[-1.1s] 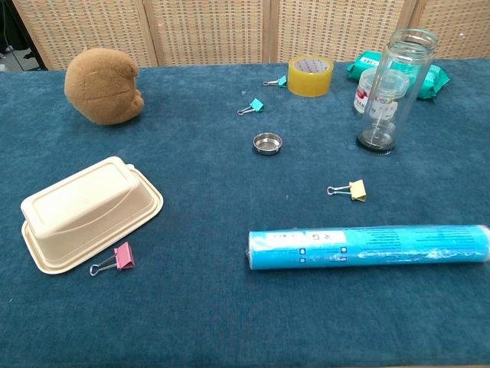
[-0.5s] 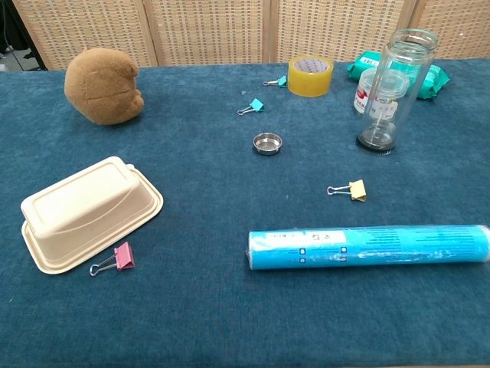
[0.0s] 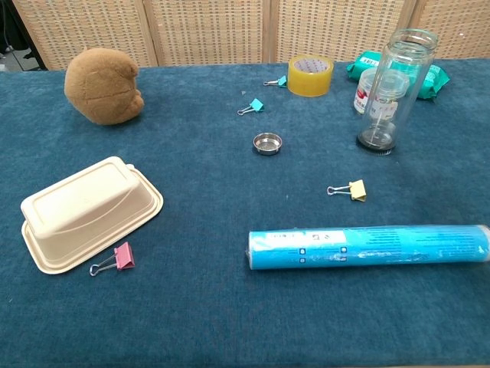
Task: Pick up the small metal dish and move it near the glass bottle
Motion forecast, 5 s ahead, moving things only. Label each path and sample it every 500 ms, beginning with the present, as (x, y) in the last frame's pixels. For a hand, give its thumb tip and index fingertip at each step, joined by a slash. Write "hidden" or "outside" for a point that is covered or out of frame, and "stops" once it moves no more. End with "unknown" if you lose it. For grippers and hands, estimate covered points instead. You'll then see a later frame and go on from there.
small round metal dish: (267, 143) (267, 143) (267, 143) (267, 143) (267, 143) (267, 144) (266, 143) (265, 127) (291, 68) (364, 9) (432, 10)
right robot hand: outside (341, 90)/(320, 57) (302, 119)/(289, 99) (276, 133)/(268, 119) (260, 138)/(254, 125) (261, 138)/(258, 132) (265, 140)/(263, 137) (264, 123)/(264, 120) (290, 61)/(290, 59) (332, 2)/(329, 1) outside

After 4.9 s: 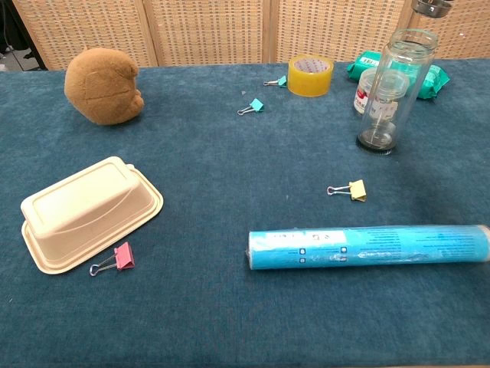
small round metal dish: (431, 6) (436, 28) (439, 30) (412, 35) (411, 44) (410, 48) stops
right robot hand: outside (439, 13)/(439, 14) (431, 18)/(433, 17) (410, 23)/(411, 23) (403, 32)/(401, 32) (415, 7)/(406, 0) (457, 10)/(430, 18) (459, 26)/(429, 32) (448, 32)/(421, 39) (447, 46)/(424, 49) (444, 44)/(422, 46)

